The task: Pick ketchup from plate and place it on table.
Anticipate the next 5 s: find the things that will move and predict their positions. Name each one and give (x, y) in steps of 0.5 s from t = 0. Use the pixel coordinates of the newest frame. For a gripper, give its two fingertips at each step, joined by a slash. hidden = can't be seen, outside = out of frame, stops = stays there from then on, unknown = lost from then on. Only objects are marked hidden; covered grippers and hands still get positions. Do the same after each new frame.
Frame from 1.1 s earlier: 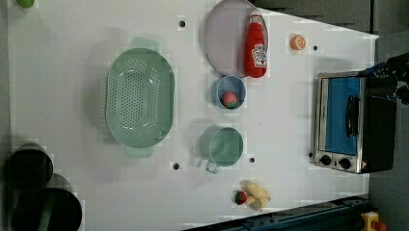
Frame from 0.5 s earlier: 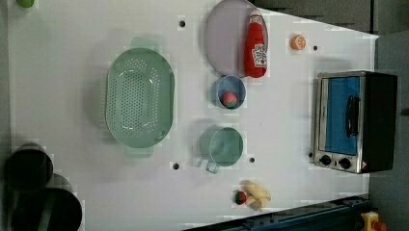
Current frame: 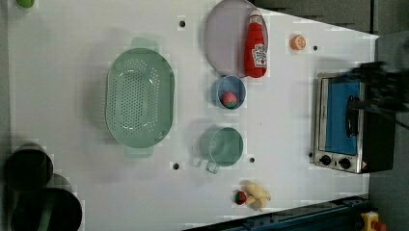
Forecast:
red ketchup bottle: (256, 47) (256, 47) (256, 46) (256, 45) (255, 43) (255, 41) (255, 42) (286, 49) (336, 60) (353, 81) (315, 113)
black robot gripper: (331, 80)/(350, 104) (276, 81)/(297, 93) (265, 71)/(284, 80) (253, 61)/(271, 67) (245, 51)/(261, 55) (243, 46)/(255, 49) (244, 45)/(255, 48) (274, 51)/(286, 54) (322, 61)/(335, 65) (339, 82)/(352, 85) (302, 113)/(315, 117)

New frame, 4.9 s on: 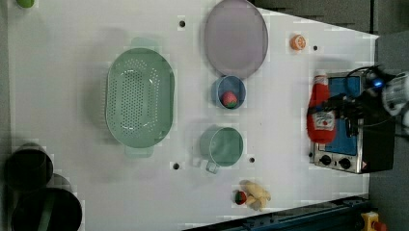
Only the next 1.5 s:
red ketchup bottle: (321, 111) (297, 117) (280, 118) (269, 119)
black robot gripper: (307, 111)/(321, 115) (285, 118)/(298, 121) (273, 117)/(287, 121) (278, 114)/(296, 121)

